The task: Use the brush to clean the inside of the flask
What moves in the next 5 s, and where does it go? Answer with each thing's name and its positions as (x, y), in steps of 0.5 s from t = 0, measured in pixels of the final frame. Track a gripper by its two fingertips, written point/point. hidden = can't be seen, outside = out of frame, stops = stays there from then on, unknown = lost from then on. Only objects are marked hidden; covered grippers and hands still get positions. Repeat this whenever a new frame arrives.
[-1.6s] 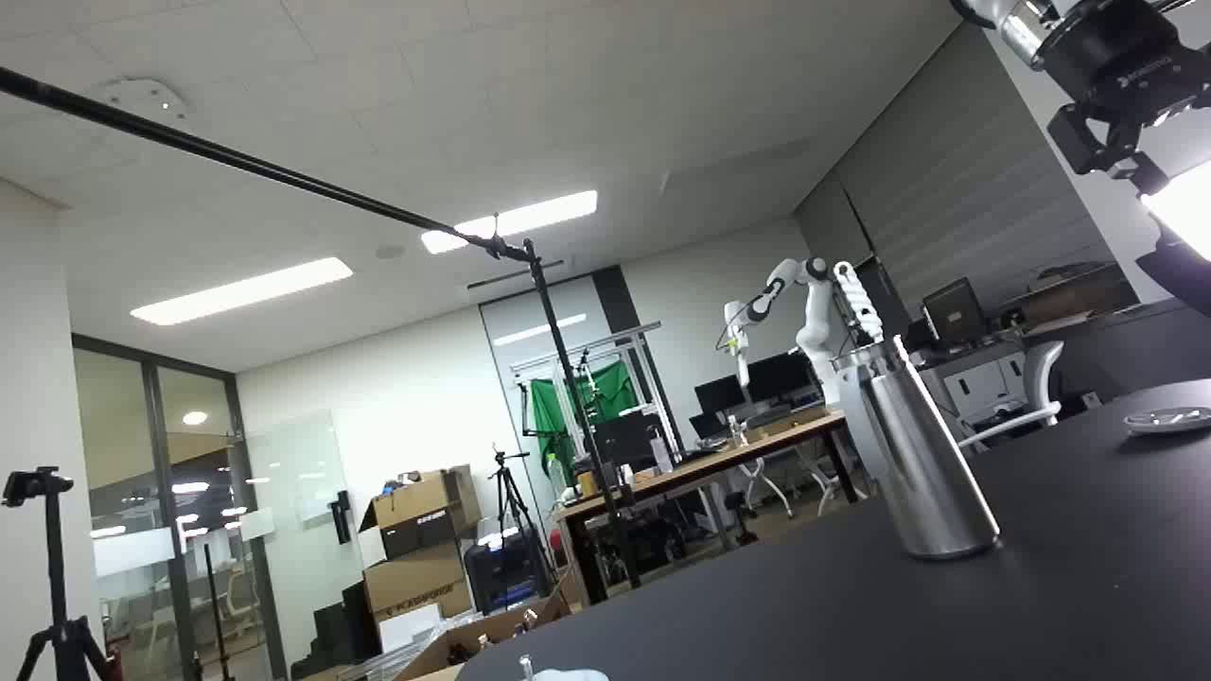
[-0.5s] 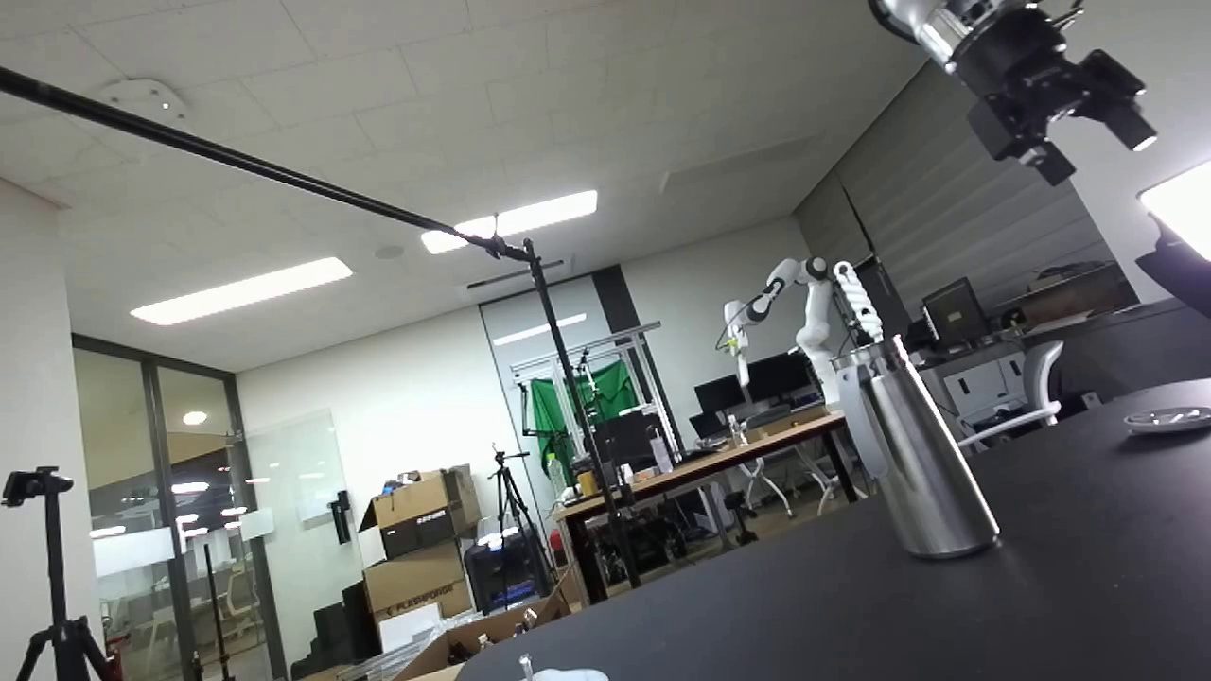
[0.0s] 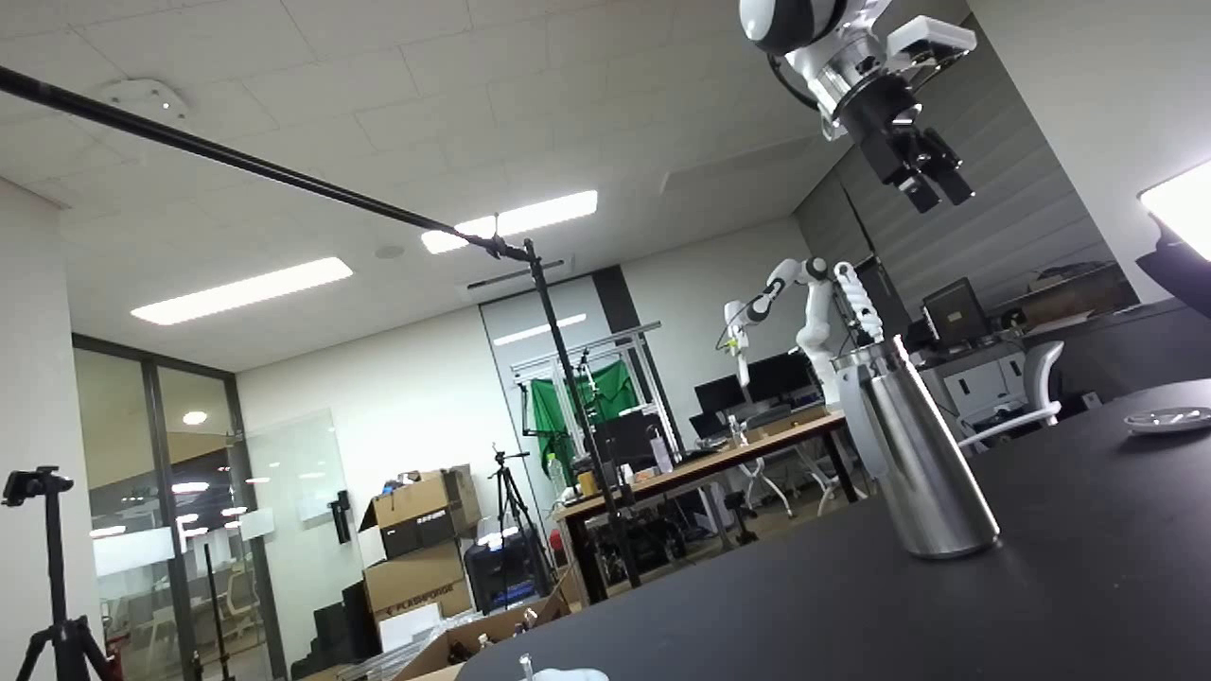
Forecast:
gripper: (963, 200)/(933, 207) (907, 248)/(888, 245) (883, 280)/(868, 274) (867, 300)/(855, 298) (877, 306)/(873, 306) (871, 325)/(865, 326) (867, 311)/(853, 314) (852, 306)/(836, 309) (857, 283)/(850, 270) (865, 283)/(865, 265) (845, 304)/(850, 288)

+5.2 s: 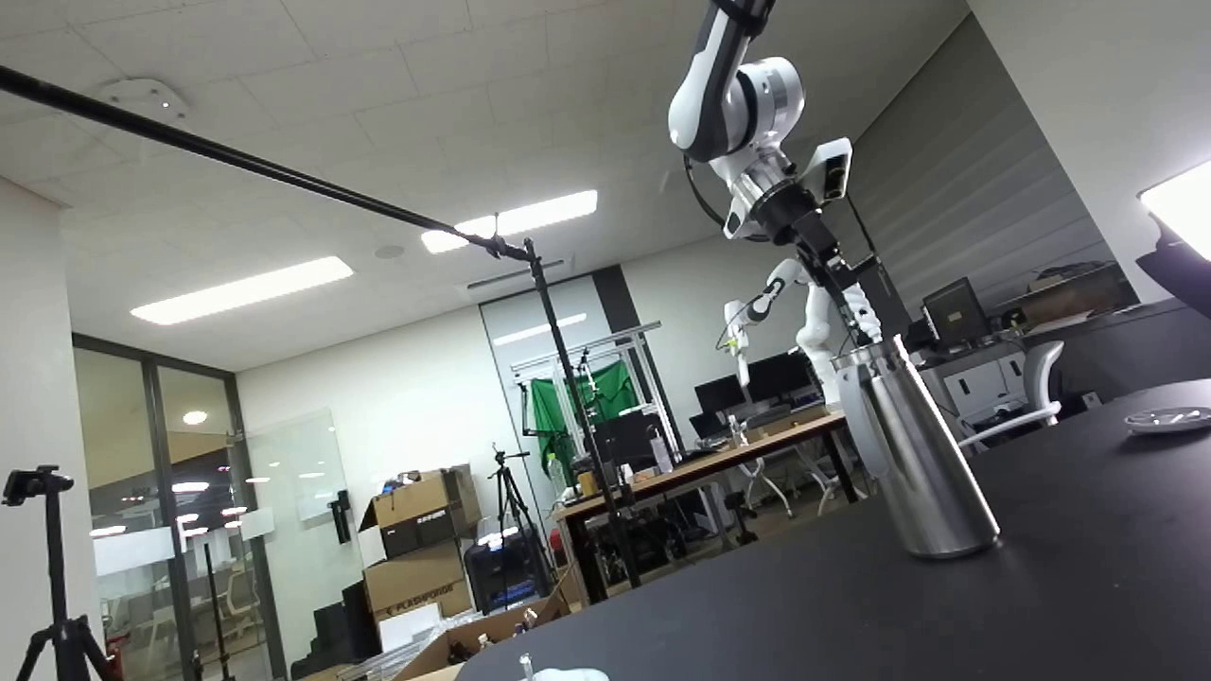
white-handled bottle brush: (891, 382) (891, 382) (891, 382) (891, 382) (891, 382) (891, 382) (886, 376) (878, 361) (874, 356) (872, 351) (862, 323)
gripper: (844, 304)/(850, 288) (844, 306)/(849, 291) (833, 312)/(840, 300) (837, 316)/(847, 301) (846, 316)/(853, 305) (857, 313)/(859, 310) (848, 303)/(850, 300) (811, 234)/(813, 231) (848, 295)/(850, 292) (815, 252)/(818, 249) (821, 255)/(823, 251)

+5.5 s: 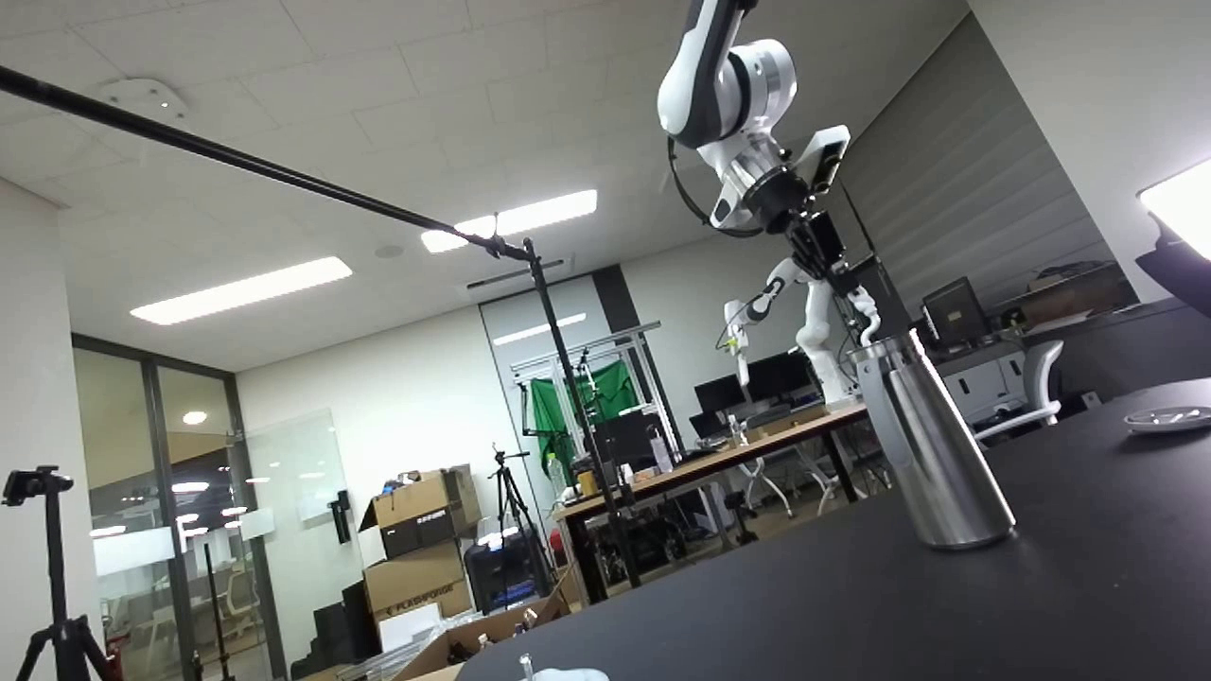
white-handled bottle brush: (891, 375) (866, 317) (889, 361) (872, 327) (875, 334) (890, 360) (866, 305) (894, 368) (880, 332) (886, 336) (906, 375)
gripper: (848, 295)/(851, 292) (815, 221)/(817, 217) (863, 303)/(866, 299) (819, 223)/(822, 218) (833, 255)/(836, 250) (847, 284)/(850, 279) (814, 202)/(817, 196) (861, 311)/(864, 306) (829, 240)/(833, 234) (819, 209)/(825, 199) (812, 212)/(828, 182)

